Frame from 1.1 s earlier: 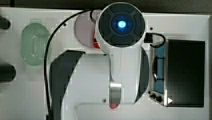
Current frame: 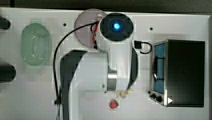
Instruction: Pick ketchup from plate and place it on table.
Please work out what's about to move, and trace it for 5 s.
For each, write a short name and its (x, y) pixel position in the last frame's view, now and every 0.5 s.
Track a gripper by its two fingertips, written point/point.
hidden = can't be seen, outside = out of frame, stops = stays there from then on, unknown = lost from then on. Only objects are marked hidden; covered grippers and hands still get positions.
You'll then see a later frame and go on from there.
red ketchup bottle: (99, 33) hidden hidden hidden hidden hidden hidden (98, 33) hidden (114, 28) (115, 53)
gripper: (117, 64)/(102, 50) (108, 57)/(94, 49) (109, 43)/(94, 38) (109, 34)/(95, 33) (106, 35)/(93, 34) (105, 33)/(93, 32) (103, 32)/(95, 31) (102, 33)/(92, 32) (106, 24)/(95, 22) (122, 33)/(108, 29) (122, 61)/(110, 58)

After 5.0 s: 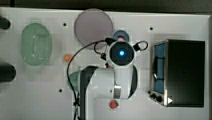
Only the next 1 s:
red ketchup bottle: (115, 56) (114, 65) hidden
gripper: (121, 63)/(110, 59) (119, 73)/(109, 70) (119, 74)/(106, 70)

